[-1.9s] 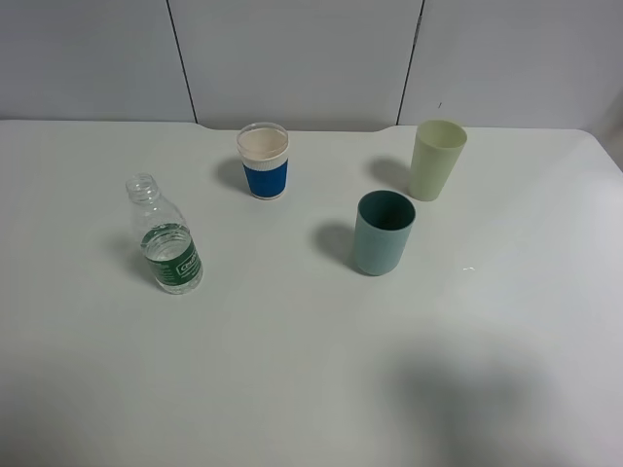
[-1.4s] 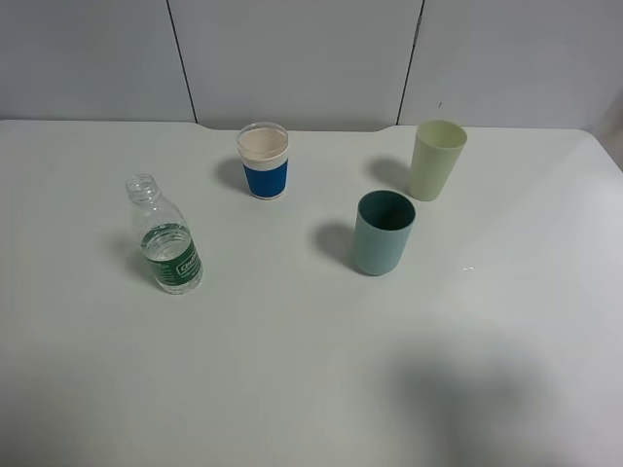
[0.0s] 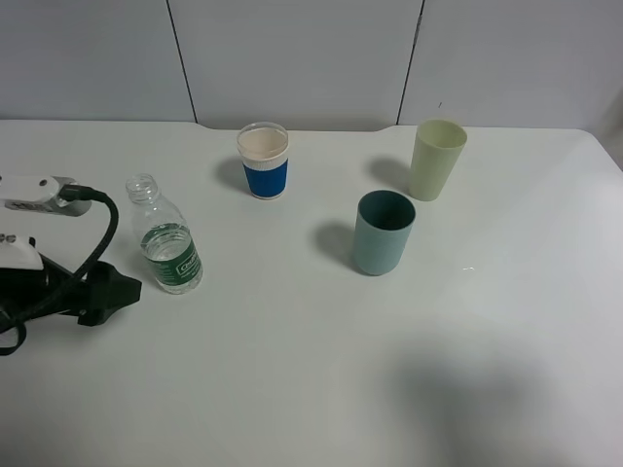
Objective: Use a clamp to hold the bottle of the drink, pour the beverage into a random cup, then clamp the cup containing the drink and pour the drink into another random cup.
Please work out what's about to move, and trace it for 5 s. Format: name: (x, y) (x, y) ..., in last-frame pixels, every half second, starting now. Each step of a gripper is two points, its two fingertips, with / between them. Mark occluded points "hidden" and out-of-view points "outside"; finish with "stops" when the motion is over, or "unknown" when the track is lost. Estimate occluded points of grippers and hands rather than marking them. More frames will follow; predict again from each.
clear plastic bottle with green label: (166, 240) (166, 240) (166, 240) (166, 240) (169, 240) (171, 240) (173, 240) (152, 208) (139, 175) (134, 143) (172, 135)
left gripper: (140, 286)/(122, 273) (154, 278)/(81, 254) (177, 271)/(106, 240) (188, 305)/(117, 266) (194, 286)/(132, 253) (201, 264)/(146, 239) (208, 243)/(160, 224) (191, 206)/(146, 192) (181, 175)/(140, 157) (178, 150)/(141, 122) (212, 152)/(179, 119)

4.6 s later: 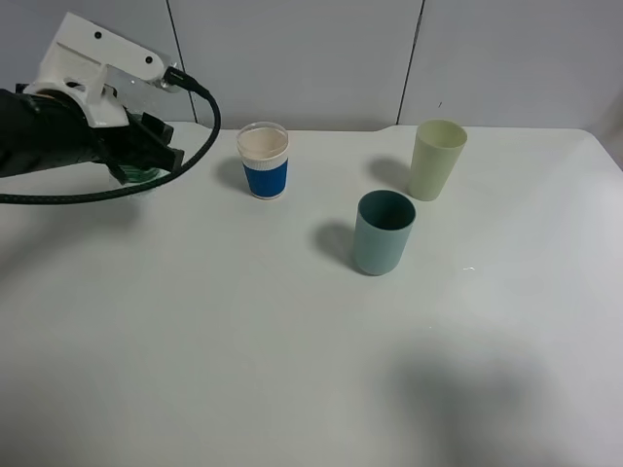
clear plastic bottle with green label: (133, 139) (177, 134) (225, 140) (273, 152) (299, 150) (308, 141) (315, 126) (319, 110) (315, 104) (312, 102) (310, 99)
left gripper: (177, 147)/(141, 118) (216, 153)/(184, 120) (259, 162)/(232, 127) (296, 170)/(280, 131) (312, 167)/(303, 122) (315, 156)/(312, 109) (319, 140)/(324, 94) (324, 125)/(335, 81) (321, 121)/(335, 77) (319, 120)/(335, 77) (317, 118)/(334, 75)

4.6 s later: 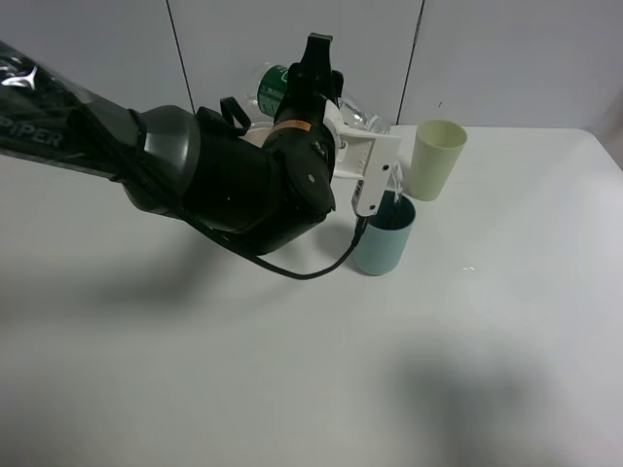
clear plastic bottle with green label: (311, 102) (309, 98) (307, 96) (305, 93) (305, 90) (305, 82) (308, 72) (315, 61) (327, 49) (339, 43) (341, 42)
left gripper: (318, 120)/(335, 77) (316, 117)/(334, 74) (314, 115)/(334, 73) (313, 113)/(335, 72) (312, 110)/(336, 69) (313, 104)/(340, 64) (315, 95)/(346, 58) (321, 85)/(356, 52) (332, 74)/(371, 46) (342, 66)/(385, 42) (344, 64)/(386, 39)

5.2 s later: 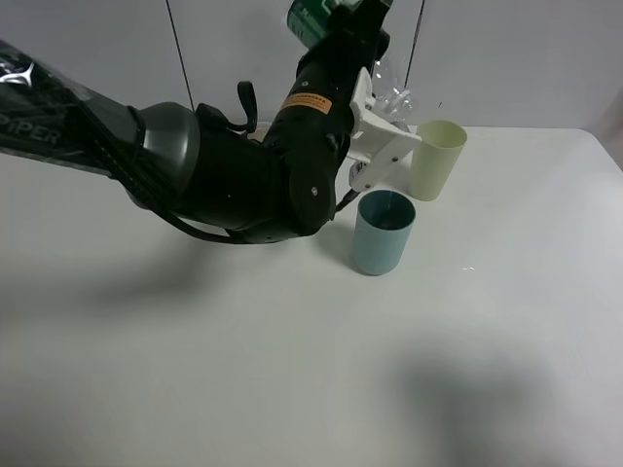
clear plastic bottle with green label: (340, 43) (279, 73) (217, 104) (156, 134) (110, 152) (111, 179) (124, 204) stops
left gripper: (342, 64)/(383, 38) (295, 83)/(307, 63) (248, 103)/(232, 89) (201, 122)/(157, 114) (147, 140)/(102, 135) (146, 170)/(102, 164) (159, 200)/(116, 190) (159, 201)/(117, 191) (160, 201)/(117, 192) (168, 200)/(101, 183) (168, 198)/(94, 182)

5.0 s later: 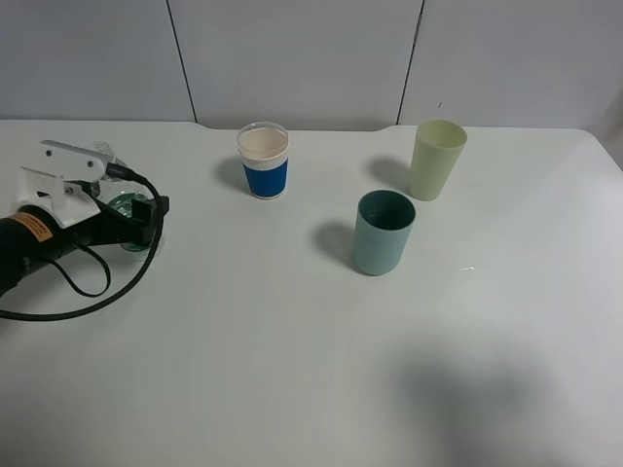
left gripper: (168, 198)/(94, 182) (112, 175)/(24, 168) (61, 120)/(34, 109) outside outside outside outside outside outside outside outside

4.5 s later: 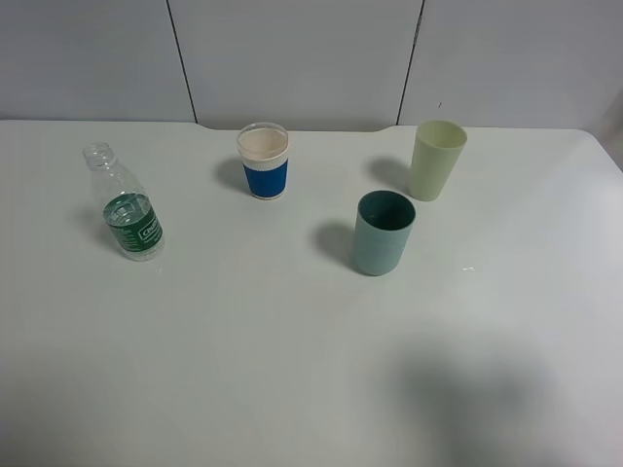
right gripper: outside outside outside outside (461, 215)/(458, 203) (445, 256)/(441, 244) (423, 293)/(420, 283) (397, 292)/(411, 272) (375, 268)/(434, 222) (363, 254)/(424, 208) (358, 254)/(420, 208)

